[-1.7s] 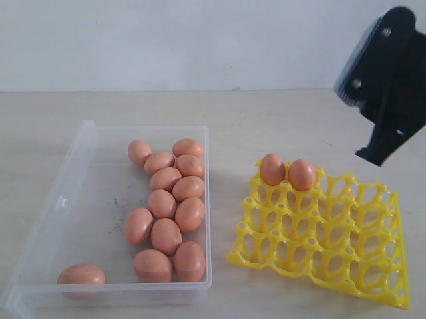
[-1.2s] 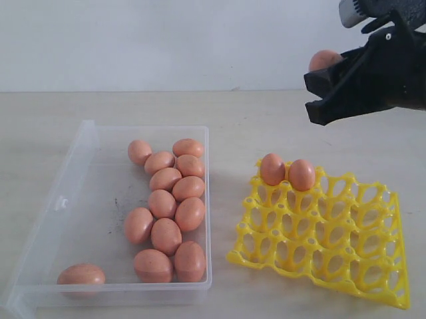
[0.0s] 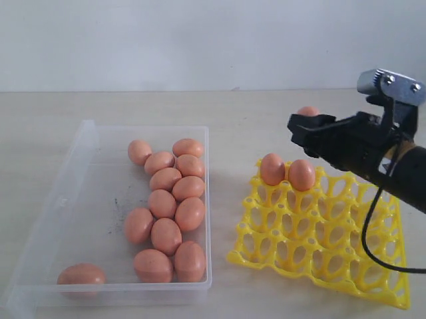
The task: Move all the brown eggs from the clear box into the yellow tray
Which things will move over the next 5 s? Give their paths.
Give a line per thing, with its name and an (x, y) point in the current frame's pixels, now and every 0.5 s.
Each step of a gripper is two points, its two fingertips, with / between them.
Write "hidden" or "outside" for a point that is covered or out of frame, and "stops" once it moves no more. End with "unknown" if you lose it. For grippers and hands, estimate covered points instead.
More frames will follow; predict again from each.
yellow egg tray: (321, 230) (322, 229) (323, 229) (324, 229) (324, 229) (325, 229) (326, 229) (325, 226) (326, 215) stops
brown egg: (272, 169) (274, 168) (275, 168) (276, 167) (276, 167) (276, 167) (276, 167) (273, 168) (262, 169) stops
brown egg: (302, 175) (303, 174) (304, 174) (306, 173) (306, 173) (306, 173) (306, 173) (303, 172) (291, 168) stops
brown egg: (308, 120) (317, 138) (325, 157) (334, 175) (337, 180) (338, 179) (338, 179) (334, 176) (321, 167) stops
robot's right gripper: (291, 121)/(314, 124) (325, 168)/(350, 171) (317, 180)/(341, 178) (310, 178)/(345, 176) (324, 150)/(359, 151) (379, 232)/(379, 232) (406, 208)/(406, 208) (398, 208)/(398, 208) (363, 163)/(364, 163) (332, 167)/(332, 167) (331, 173)/(331, 173)

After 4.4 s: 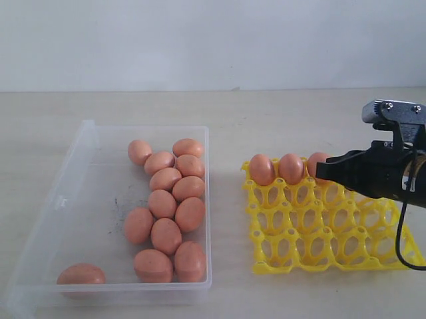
clear plastic box: (123, 216) (123, 216) (123, 216) (123, 216) (123, 216) (123, 216) (123, 216) (123, 216) (123, 216) (123, 216) (122, 205)
brown egg: (138, 225) (138, 225) (138, 225) (138, 225) (138, 225) (138, 225) (138, 225) (138, 225) (140, 226) (140, 217) (97, 150)
brown egg: (166, 236) (166, 236) (166, 236) (166, 236) (166, 236) (166, 236) (166, 236) (166, 236) (167, 238) (168, 239) (164, 225)
brown egg: (153, 266) (153, 266) (153, 266) (153, 266) (153, 266) (153, 266) (153, 266) (153, 266) (151, 268) (148, 273) (148, 254)
robot's right gripper: (330, 165)/(330, 165) (335, 180)/(335, 180) (326, 172)/(326, 172) (324, 92)/(324, 92) (284, 126)/(284, 126) (200, 175)/(200, 175) (124, 203)/(154, 182) (108, 228)/(147, 217) (122, 226)/(157, 219) (126, 225)/(154, 215) (90, 181)/(116, 164)

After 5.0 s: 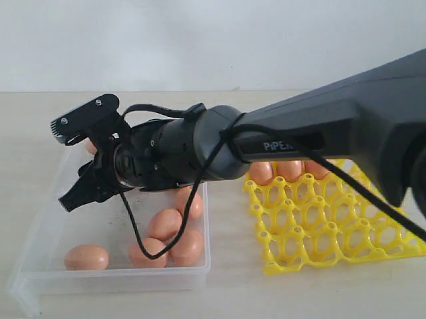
brown egg: (97, 150) hidden (256, 86) (357, 125) hidden hidden hidden (335, 84) (339, 138) (349, 154) (350, 158)
brown egg: (164, 225) (152, 217) (140, 210) (143, 213) (158, 217) (152, 215) (147, 209) (142, 203) stops
brown egg: (148, 254) (154, 251) stops
robot's right gripper: (90, 181)/(116, 164) (151, 129)/(177, 114) (180, 152)/(168, 121) (340, 129)/(373, 116) (388, 127)/(369, 101) (364, 97)/(374, 64) (305, 115)/(332, 110) (303, 87)/(329, 80) (322, 144)/(348, 144) (343, 148)/(370, 147) (334, 161)/(360, 160)

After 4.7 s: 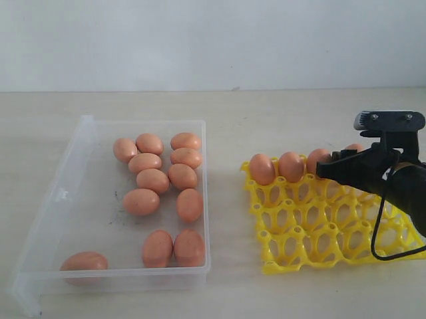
yellow egg tray: (328, 213) (325, 214) (323, 215) stops
brown egg: (262, 169) (259, 170) (256, 171) (253, 172) hidden (253, 172) (253, 172) (253, 172) (253, 172) (253, 172) hidden
brown egg: (291, 166) (288, 167) (285, 169) (282, 170) hidden (282, 170) (282, 170) (282, 170) (282, 170) (282, 170) hidden
brown egg: (319, 163) (316, 164) (313, 166) (310, 167) hidden (310, 167) (310, 167) (310, 167) (310, 167) (310, 167) hidden
brown egg: (352, 156) (349, 160) (345, 163) (341, 167) hidden (341, 167) (341, 167) hidden hidden hidden hidden
brown egg: (141, 202) (141, 202) (141, 202) (141, 202) (141, 202) (141, 202) (141, 202) (145, 202) (155, 202) (156, 201) (135, 169)
robot's right gripper: (336, 157)/(363, 157) (332, 160)/(358, 160) (325, 143)/(361, 141) (300, 138)/(300, 138) (160, 172)/(160, 171) (129, 188)/(136, 177) (123, 230)/(131, 198) (123, 215)/(130, 191) (143, 223)/(160, 197) (145, 211)/(162, 191) (103, 172)/(125, 157)

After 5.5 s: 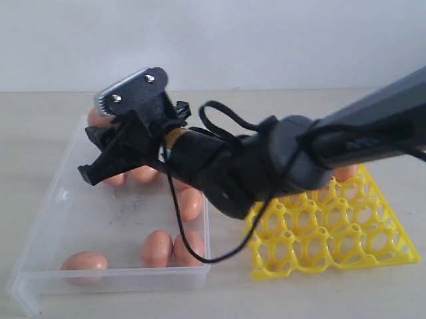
yellow egg tray: (320, 217) (320, 217) (323, 217) (325, 217) (322, 216) (326, 215) (328, 211) (328, 205) (328, 205) (331, 204) (336, 203)
brown egg: hidden hidden hidden (252, 174) (248, 175) (252, 175) (255, 172) (257, 167) (257, 167) (260, 169) (264, 172)
brown egg: hidden hidden (282, 170) (282, 171) (278, 171) (281, 170) (283, 167) (285, 162) hidden hidden hidden
brown egg: hidden (310, 167) hidden (308, 167) (304, 167) (308, 165) (311, 162) (311, 158) hidden hidden hidden
brown egg: (341, 167) (341, 167) hidden (341, 165) (335, 163) hidden hidden (341, 155) hidden hidden hidden
brown egg: (102, 121) (212, 131) (257, 176) (257, 192) (254, 193) (260, 197) (263, 195) (265, 189) (265, 189) (271, 191) (280, 193)
brown egg: (114, 174) (101, 184) (99, 194) (98, 210) (113, 230) (120, 242) (124, 247) stops
brown egg: (144, 171) (156, 177) stops
robot's right gripper: (89, 135)/(116, 118) (232, 145)/(260, 140) (255, 182)/(276, 174) (240, 199)/(258, 193) (243, 200)/(262, 193) (244, 160)/(268, 151) (276, 201)/(277, 201) (275, 211)/(276, 211) (246, 172)/(246, 172) (254, 170)/(254, 170) (270, 153)/(270, 153)

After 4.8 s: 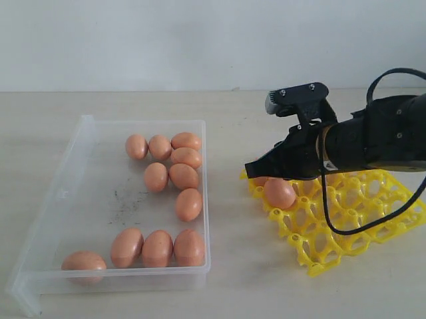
brown egg: (157, 249) (157, 249) (157, 249) (157, 249) (157, 249) (157, 241) (156, 228) (156, 214) (199, 198) (270, 179) (319, 161)
brown egg: (126, 248) (126, 248) (126, 248) (126, 248) (126, 248) (125, 246) (123, 244) (121, 241) (126, 236) (136, 229) (154, 221)
robot's right gripper: (268, 164)/(268, 164) (225, 183)/(225, 183) (201, 201)/(201, 201) (119, 184)/(119, 184) (170, 176)/(170, 176) (132, 240)/(166, 230) (138, 257)/(171, 247) (134, 232)/(160, 220) (138, 183)/(160, 164) (231, 153)/(260, 140) (300, 165)/(326, 162)

